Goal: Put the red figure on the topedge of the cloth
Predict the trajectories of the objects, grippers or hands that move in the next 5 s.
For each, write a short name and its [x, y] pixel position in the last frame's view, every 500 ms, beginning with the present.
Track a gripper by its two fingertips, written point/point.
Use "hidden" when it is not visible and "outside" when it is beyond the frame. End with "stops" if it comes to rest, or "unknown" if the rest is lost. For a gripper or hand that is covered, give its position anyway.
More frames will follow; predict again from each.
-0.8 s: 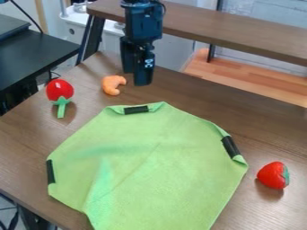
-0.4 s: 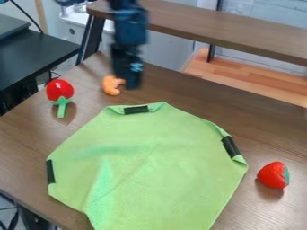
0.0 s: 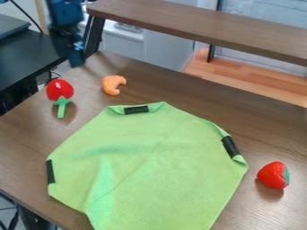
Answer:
red toy radish with green stem: [60, 95] [60, 95] [60, 95] [59, 94] [58, 94] [59, 94] [69, 94] [96, 103] [110, 132] [105, 136] [97, 133]
black robot gripper: [77, 66]/[61, 56] [50, 77]/[32, 67] [53, 80]/[34, 71] [61, 85]/[42, 76] [65, 91]/[47, 81] [65, 95]/[49, 85] [74, 96]/[62, 87] [99, 104]/[89, 94] [112, 134]/[104, 123] [105, 140]/[100, 127] [97, 136]/[92, 124]

